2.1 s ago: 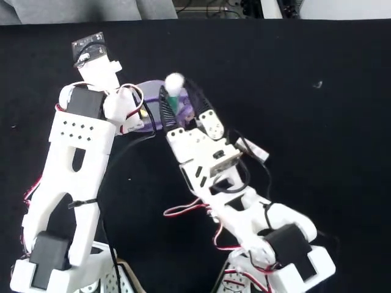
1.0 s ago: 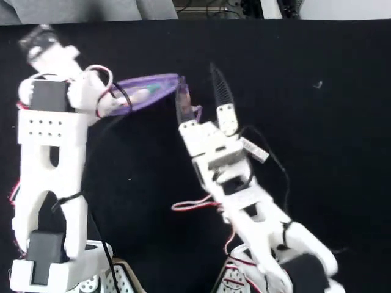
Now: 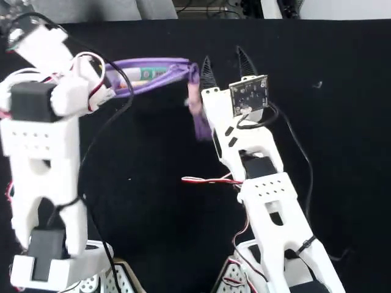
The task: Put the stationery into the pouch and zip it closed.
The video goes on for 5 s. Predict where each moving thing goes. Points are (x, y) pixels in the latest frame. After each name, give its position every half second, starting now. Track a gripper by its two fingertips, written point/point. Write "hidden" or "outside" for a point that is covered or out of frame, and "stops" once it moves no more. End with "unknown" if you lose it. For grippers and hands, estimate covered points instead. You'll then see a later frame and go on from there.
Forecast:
purple mesh zipper pouch: (147, 76) (137, 79) (128, 81) (119, 84) (118, 83) (118, 83) (118, 83) (118, 83) (122, 84) (130, 87) (140, 87)
green and white glue stick: (144, 74) (139, 78) (134, 82) (129, 85) (129, 85) (129, 85) (129, 85) (129, 85) (129, 84) (129, 83) (140, 85)
orange-capped marker: hidden hidden hidden (116, 98) (115, 97) (115, 97) (115, 97) (115, 97) (119, 99) (124, 102) hidden
left gripper: (115, 89)/(112, 93) (108, 90)/(105, 93) (100, 90)/(98, 94) (93, 90)/(90, 94) (93, 90)/(90, 94) (93, 90)/(90, 94) (93, 90)/(90, 94) (93, 90)/(90, 94) (96, 91)/(93, 95) (102, 93)/(99, 97) (113, 98)/(110, 102)
right gripper: (207, 56)/(238, 46) (218, 84)/(246, 73) (229, 112)/(255, 100) (239, 140)/(263, 127) (244, 154)/(264, 139) (246, 155)/(262, 141) (247, 155)/(260, 143) (248, 154)/(257, 144) (250, 138)/(260, 130) (255, 112)/(266, 106) (240, 71)/(255, 66)

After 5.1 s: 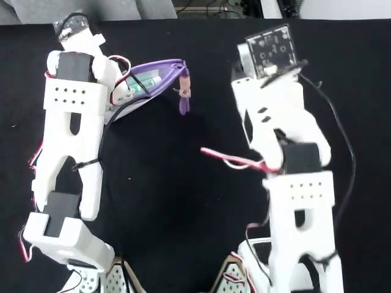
purple mesh zipper pouch: (142, 87) (155, 98) (168, 101) (165, 101) (163, 100) (161, 100) (161, 101) (157, 100) stops
green and white glue stick: (143, 86) (153, 94) (168, 99) (164, 97) (162, 96) (160, 97) (160, 98) (154, 98) stops
white eraser: (246, 60) (219, 62) (204, 69) (190, 71) (177, 73) (172, 88) (168, 91) (162, 91) stops
left gripper: (116, 100)/(113, 103) (121, 101)/(118, 105) (134, 105)/(131, 109) (127, 106)/(124, 109) (126, 106)/(123, 110) (125, 106)/(122, 110) (125, 106)/(122, 110) (120, 106)/(117, 110) stops
right gripper: (236, 62)/(252, 57) (208, 59)/(227, 52) (193, 69)/(213, 66) (179, 74)/(199, 69) (167, 74)/(186, 70) (164, 77)/(198, 64) (191, 74)/(234, 59) (196, 102)/(236, 85) (188, 107)/(212, 94) (188, 104)/(210, 91) (190, 101)/(215, 88)

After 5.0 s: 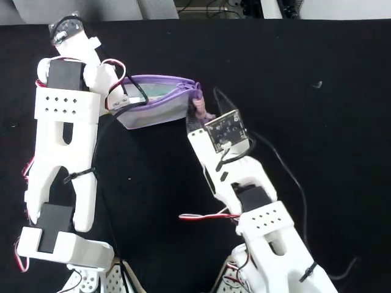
purple mesh zipper pouch: (156, 100) (156, 100) (157, 99) (158, 98) (172, 88) (187, 78) (196, 81) (197, 98) (206, 102) (251, 106) (233, 97)
green and white glue stick: (153, 98) (153, 98) (153, 98) (154, 98) (166, 93) (179, 87) (188, 90) (191, 102) (201, 105) (246, 107) (238, 100)
white eraser: (160, 91) (160, 91) (160, 91) (160, 90) (169, 84) (178, 78) (183, 84) (183, 104) (191, 110) (233, 113) (223, 101)
orange-capped marker: hidden hidden hidden hidden hidden hidden (170, 98) (175, 117) (189, 121) (230, 124) (219, 120)
white pen: hidden hidden hidden hidden hidden hidden (172, 94) hidden hidden hidden (221, 118)
yellow pen: hidden hidden hidden hidden hidden hidden (183, 98) hidden hidden hidden (237, 121)
left gripper: (118, 106)/(115, 110) (118, 106)/(115, 110) (124, 91)/(115, 110) (129, 76)/(115, 110) (162, 59)/(136, 97) (195, 42)/(158, 84) (219, 34)/(173, 76) (213, 34)/(164, 74) (157, 25)/(108, 68) (138, 49)/(99, 88) (136, 65)/(102, 99)
right gripper: (190, 101)/(215, 88) (190, 103)/(208, 93) (191, 102)/(205, 94) (191, 100)/(203, 95) (215, 91)/(225, 86) (240, 82)/(248, 78) (254, 76)/(261, 73) (255, 76)/(262, 73) (266, 73)/(273, 70) (307, 68)/(314, 66) (268, 56)/(276, 52)

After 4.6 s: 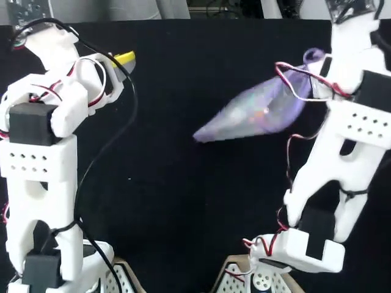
purple mesh zipper pouch: (260, 107) (226, 95) (194, 82) (237, 76) (243, 73) (221, 87) (216, 103) (243, 115) (264, 121) (252, 133) (219, 150)
green and white glue stick: (255, 107) (233, 99) (206, 87) (239, 80) (249, 78) (221, 78) (216, 88) (248, 104) (271, 107) hidden (222, 175)
white eraser: (241, 114) (219, 98) (185, 92) (221, 80) (232, 78) (208, 77) (208, 81) (248, 92) (275, 96) hidden hidden
orange-capped marker: (238, 125) (214, 118) (188, 114) (215, 105) (229, 100) (201, 103) (193, 108) (221, 110) (243, 107) hidden (206, 153)
white pen: hidden (221, 118) (205, 110) (229, 103) (237, 100) (209, 104) (199, 111) (224, 115) (246, 112) hidden (205, 146)
yellow pen: hidden (237, 121) (221, 110) (241, 101) (246, 100) (223, 104) (214, 115) (234, 126) (254, 125) hidden hidden
left gripper: (134, 54)/(98, 92) (137, 68)/(103, 101) (137, 70)/(103, 101) (142, 78)/(110, 107) (142, 78)/(110, 107) (135, 80)/(104, 109) (132, 81)/(101, 110) stops
right gripper: (315, 67)/(323, 65) (257, 54)/(265, 49) (202, 29)/(210, 24) (264, 13)/(272, 10) (280, 12)/(287, 9) (255, 42)/(262, 39) (260, 70)/(267, 69) (309, 90)/(316, 92) (330, 109)/(336, 109) (296, 142)/(302, 136) (227, 143)/(235, 137)

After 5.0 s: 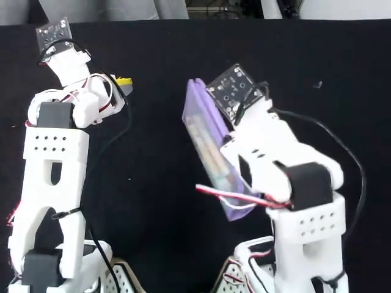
purple mesh zipper pouch: (219, 150) (205, 153) (193, 157) (172, 161) (162, 162) (163, 164) (173, 161) (180, 156) (172, 157) stops
orange-capped marker: (206, 153) hidden hidden (186, 154) (186, 154) (186, 154) (190, 153) stops
white pen: (205, 146) hidden hidden (173, 150) (173, 150) (172, 150) (176, 149) (181, 146) (177, 146) stops
left gripper: (132, 81)/(101, 110) (133, 83)/(101, 111) (133, 84)/(101, 111) (130, 93)/(95, 116) (103, 102)/(66, 121) (90, 110)/(55, 129) (88, 119)/(54, 136) (100, 129)/(64, 142) (111, 141)/(74, 147) (131, 151)/(94, 148) (154, 156)/(115, 153)
right gripper: (227, 143)/(235, 137) (206, 146)/(216, 140) (188, 165)/(197, 159) (166, 191)/(172, 184) (155, 200)/(161, 193) (161, 199)/(167, 192) (176, 194)/(183, 187) (186, 191)/(192, 183) (178, 194)/(184, 187) stops

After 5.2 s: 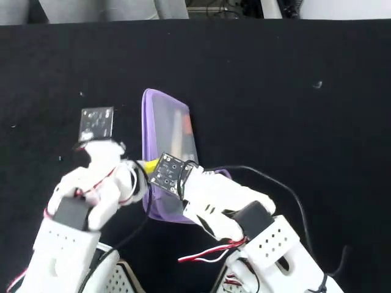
purple mesh zipper pouch: (172, 157) (172, 157) (173, 157) (166, 156) (144, 149) (144, 149) (144, 149) (147, 147) (146, 145) (137, 143) (127, 142)
green and white glue stick: hidden hidden hidden (175, 173) (155, 167) hidden hidden (157, 166) (155, 164) (148, 163) (141, 162)
white eraser: hidden hidden hidden hidden (158, 155) (158, 155) (158, 155) (160, 155) (158, 154) (150, 152) (143, 149)
orange-capped marker: (191, 151) (191, 151) (191, 151) (184, 147) (159, 140) (159, 140) (159, 140) (161, 141) (160, 140) (151, 137) (143, 135)
white pen: (177, 146) (177, 146) (177, 146) (171, 144) (147, 139) (147, 139) (147, 139) (150, 139) (148, 138) (140, 137) (131, 135)
yellow pen: hidden hidden hidden hidden (150, 142) (150, 142) (150, 142) (153, 142) (151, 141) (143, 139) (134, 137)
left gripper: (162, 161)/(121, 160) (166, 150)/(130, 164) (170, 160)/(142, 171) (161, 159)/(149, 169) (136, 148)/(132, 160) (136, 148)/(132, 160) (136, 148)/(132, 160) (142, 147)/(138, 159) (142, 146)/(138, 157) (133, 143)/(129, 154) (123, 140)/(120, 151)
right gripper: (177, 194)/(183, 187) (177, 194)/(183, 187) (177, 194)/(183, 187) (191, 187)/(197, 173) (190, 187)/(200, 158) (159, 188)/(177, 153) (150, 191)/(167, 150) (147, 202)/(157, 169) (147, 206)/(155, 183) (152, 206)/(158, 188) (156, 205)/(162, 193)

